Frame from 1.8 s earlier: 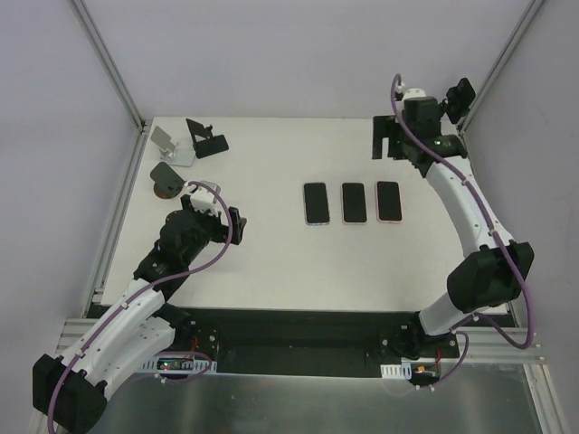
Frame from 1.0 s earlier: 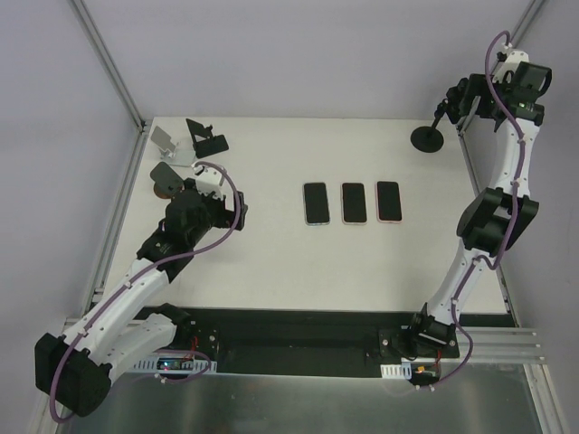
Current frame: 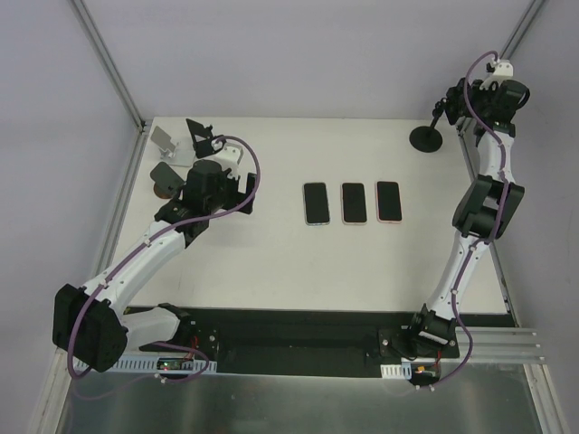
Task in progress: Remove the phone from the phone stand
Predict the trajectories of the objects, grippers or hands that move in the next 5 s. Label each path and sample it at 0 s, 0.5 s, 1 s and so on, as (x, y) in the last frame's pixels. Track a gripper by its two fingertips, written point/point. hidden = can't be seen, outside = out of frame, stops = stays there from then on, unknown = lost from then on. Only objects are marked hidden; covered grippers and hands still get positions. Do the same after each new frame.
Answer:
black phone: (459, 100) (451, 111) (431, 113) (349, 175) (309, 212) (300, 221) (305, 221) stops
black round-base phone stand: (433, 124) (425, 136) (405, 140) (333, 207) (300, 240) (292, 246) stops
robot's left gripper: (224, 185)/(255, 194) (221, 183)/(252, 193) (209, 190)/(242, 200) (217, 206)/(246, 222) (238, 223)/(261, 241) (261, 228)/(282, 250) (276, 221)/(294, 243) (287, 223)/(302, 242) (297, 230)/(302, 235) stops
robot's right gripper: (460, 98)/(464, 98) (456, 108)/(458, 108) (447, 106)/(450, 105) (343, 177)/(345, 175) (307, 220)/(308, 217) (297, 221)/(304, 214) (296, 220)/(316, 202) (305, 224)/(327, 208) (301, 227)/(323, 211) (296, 219)/(315, 206) (297, 215)/(308, 206)

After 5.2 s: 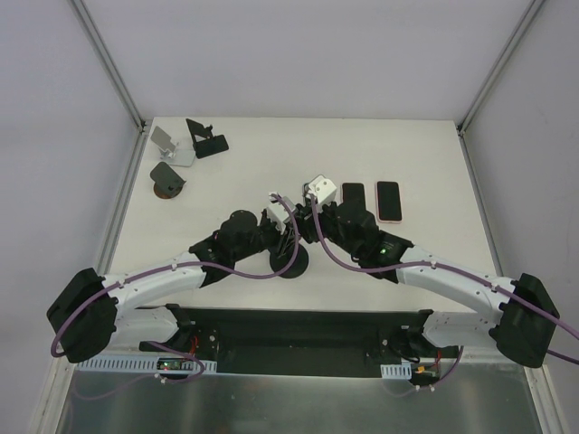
black phone: (305, 222) (305, 225) (302, 228) (293, 229) (288, 224) (292, 208) (312, 192) (339, 203) (357, 213) (362, 218) (360, 218)
black round-base phone stand: (290, 246) (292, 251) (290, 257) (283, 261) (279, 259) (277, 257) (259, 247) (225, 210) (209, 166) (208, 159) (208, 159)
robot's left gripper: (295, 228)/(300, 234) (293, 230)/(298, 234) (290, 232)/(296, 236) (281, 233)/(287, 237) (280, 234)/(286, 239) (276, 233)/(283, 237) (267, 231)/(274, 235) (216, 184)/(223, 186) (201, 142)/(208, 142) (195, 134)/(211, 135) (201, 123)/(235, 132)
robot's right gripper: (297, 215)/(303, 210) (300, 218)/(302, 217) (301, 221)/(303, 219) (298, 224)/(300, 223) (296, 217)/(298, 217) (292, 200)/(295, 199) (308, 176)/(310, 175) (343, 198)/(345, 197) (358, 206)/(361, 205) (363, 210)/(366, 209) (363, 208)/(366, 207)

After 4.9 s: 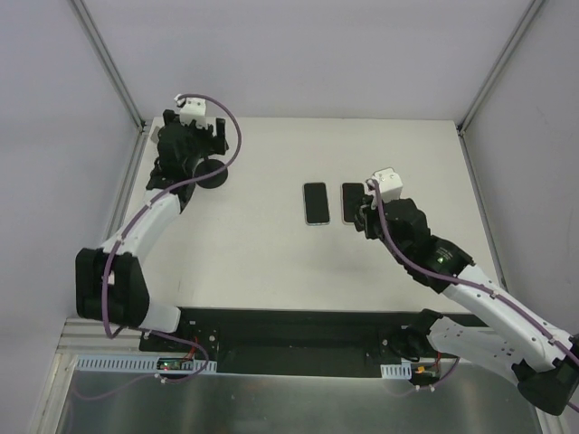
black phone: (361, 219) (352, 219) (343, 225) (341, 227) (340, 229) (327, 229) (281, 206) (277, 204) (287, 198) stops
robot's left gripper: (190, 123)/(223, 129) (279, 175)/(306, 203) (335, 221)/(348, 255) (342, 226)/(350, 249) (340, 229)/(341, 231) (328, 231)/(329, 233) (278, 205)/(279, 205) (279, 202)/(280, 202) (288, 199)/(289, 199) (288, 199)/(291, 197) (280, 201)/(294, 195)
robot's right gripper: (363, 209)/(365, 208) (363, 211)/(365, 211) (354, 220)/(356, 221) (349, 225)/(351, 226) (349, 223)/(351, 225) (357, 200)/(371, 221) (391, 199)/(417, 211) (390, 207)/(422, 213) (391, 211)/(425, 216) stops

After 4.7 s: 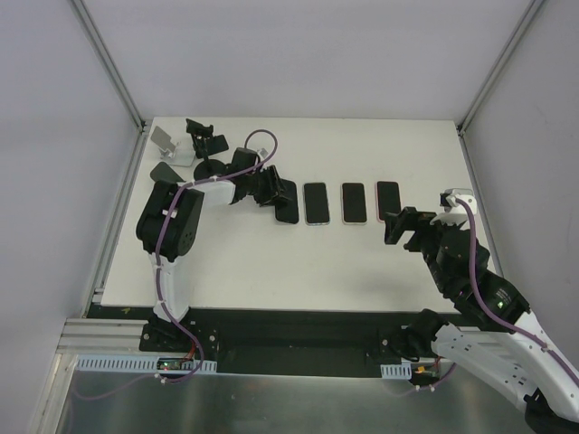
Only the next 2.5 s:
robot's left gripper: (284, 201)/(292, 197) (278, 200)/(295, 193) (268, 196)/(291, 191) (215, 167)/(243, 158) (117, 181)/(156, 167) (73, 183)/(119, 165)
robot's right gripper: (388, 213)/(423, 215) (387, 214)/(422, 215) (388, 215)/(423, 218) (388, 213)/(424, 215) (418, 201)/(459, 206) (457, 197)/(499, 212)

